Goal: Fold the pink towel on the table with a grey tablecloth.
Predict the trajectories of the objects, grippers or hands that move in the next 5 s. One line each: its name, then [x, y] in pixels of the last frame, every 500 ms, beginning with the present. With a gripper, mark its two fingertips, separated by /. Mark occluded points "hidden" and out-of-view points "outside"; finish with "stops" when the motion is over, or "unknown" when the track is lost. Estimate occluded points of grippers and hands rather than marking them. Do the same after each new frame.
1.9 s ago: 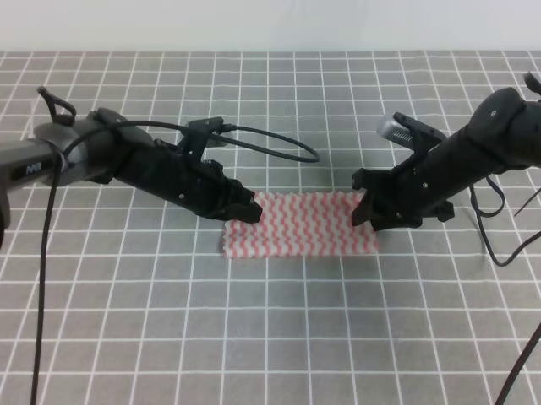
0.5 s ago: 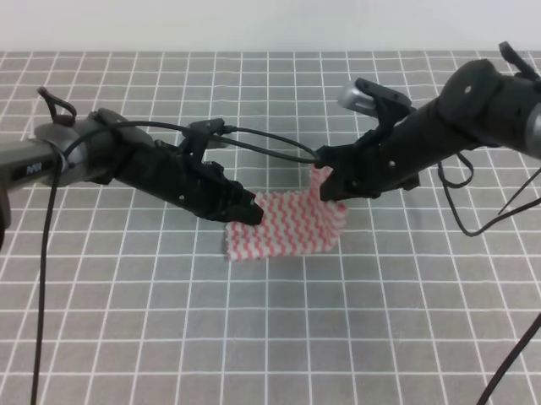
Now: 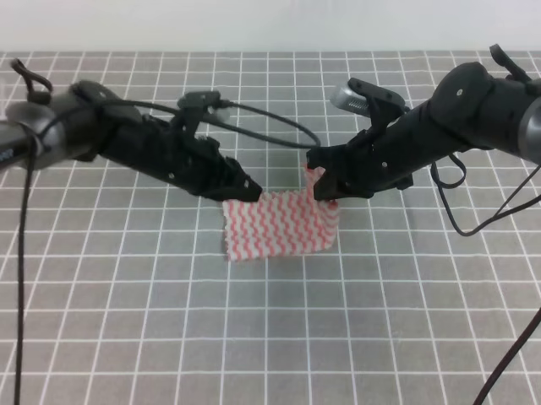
pink and white zigzag towel: [285, 220] [285, 220] [278, 221] [272, 224] [269, 225] [268, 225] stops
left gripper: [257, 199]/[260, 191] [247, 228]/[251, 219] [248, 229]/[252, 219] [248, 228]/[252, 219] [247, 228]/[251, 220] [243, 229]/[247, 220] [240, 222]/[244, 214] [232, 214]/[236, 206] [221, 206]/[226, 197] [223, 217]/[228, 209] [234, 241]/[240, 234]
right gripper: [317, 199]/[314, 191] [317, 199]/[314, 191] [297, 202]/[294, 194] [273, 215]/[270, 207] [258, 222]/[256, 215] [257, 223]/[254, 215] [251, 228]/[248, 220] [244, 229]/[242, 220] [237, 226]/[234, 217] [252, 227]/[249, 219] [282, 231]/[279, 223]

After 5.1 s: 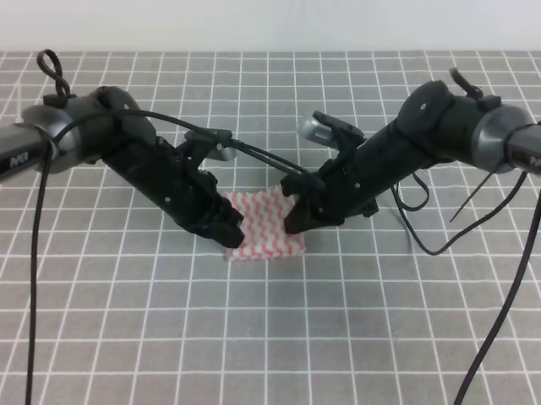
left gripper: [236, 246]/[242, 239] [236, 232]/[241, 224] [241, 240]/[247, 232] [237, 251]/[243, 244] [241, 212]/[246, 204] [245, 185]/[249, 177] [240, 207]/[246, 199] [234, 220]/[240, 212] [232, 221]/[238, 213] [213, 196]/[217, 186] [150, 230]/[148, 217]
right gripper: [288, 232]/[285, 224] [287, 235]/[283, 226] [284, 232]/[281, 224] [288, 237]/[285, 229] [285, 211]/[282, 202] [284, 193]/[281, 185] [289, 205]/[286, 198] [289, 210]/[286, 203] [288, 215]/[285, 207] [316, 217]/[313, 208] [399, 251]/[398, 239]

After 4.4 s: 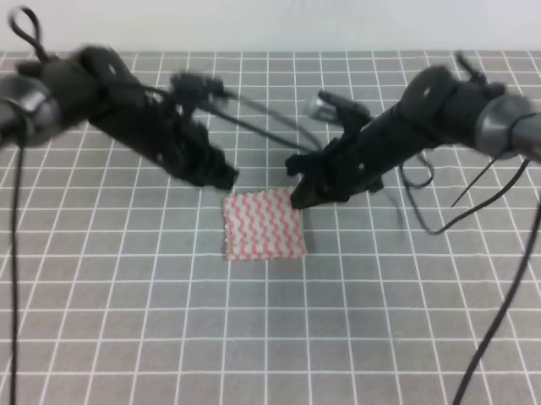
left gripper: [230, 187]/[236, 177] [167, 221]/[167, 209] [104, 255]/[98, 240] [49, 288]/[38, 272] [45, 319]/[34, 305] [42, 350]/[30, 338] [41, 358]/[29, 347] stops
right gripper: [294, 208]/[291, 199] [377, 242]/[376, 231] [460, 276]/[461, 263] [532, 306]/[534, 290] outside outside outside outside outside outside outside

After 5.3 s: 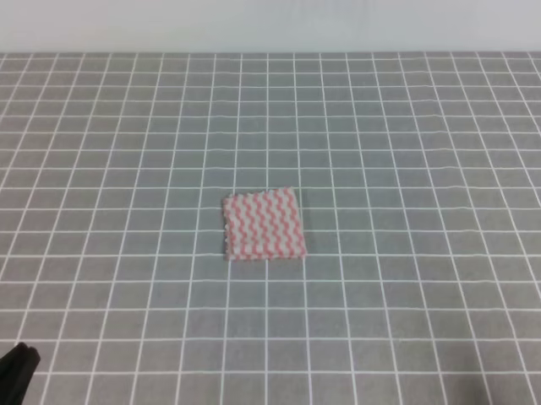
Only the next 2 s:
left gripper: [38, 356]/[25, 345] [21, 372]/[13, 361] [11, 381]/[6, 371] stops

